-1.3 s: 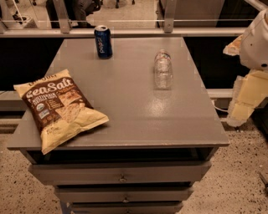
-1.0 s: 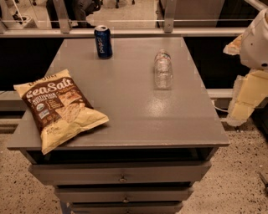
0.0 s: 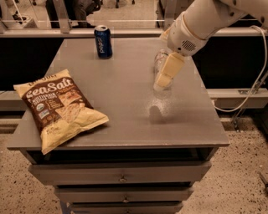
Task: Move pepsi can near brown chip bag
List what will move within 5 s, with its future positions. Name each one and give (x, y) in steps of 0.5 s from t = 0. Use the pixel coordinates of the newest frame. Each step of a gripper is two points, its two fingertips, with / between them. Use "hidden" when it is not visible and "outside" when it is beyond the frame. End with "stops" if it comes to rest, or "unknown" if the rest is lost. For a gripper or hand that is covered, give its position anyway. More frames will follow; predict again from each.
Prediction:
blue pepsi can: (103, 42) (103, 42) (103, 42) (103, 42) (103, 42) (103, 42) (103, 42) (102, 42) (100, 41) (106, 46) (111, 52)
robot gripper: (158, 89)/(161, 38) (147, 83)/(153, 34) (136, 76)/(146, 30) (122, 66)/(135, 24) (110, 58)/(124, 20) (101, 55)/(117, 21) (97, 50)/(111, 26) (95, 47)/(103, 33) (95, 44)/(101, 33) (101, 51)/(107, 38) (107, 58)/(112, 42)

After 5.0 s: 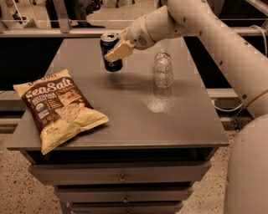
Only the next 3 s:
blue pepsi can: (111, 52) (105, 62) (97, 70) (89, 78) (85, 83) stops
robot gripper: (107, 58)/(112, 42) (101, 68)/(106, 49) (94, 77)/(97, 56) (86, 85)/(89, 64) (83, 91)/(86, 68) (86, 91)/(88, 64) (95, 96)/(94, 54)

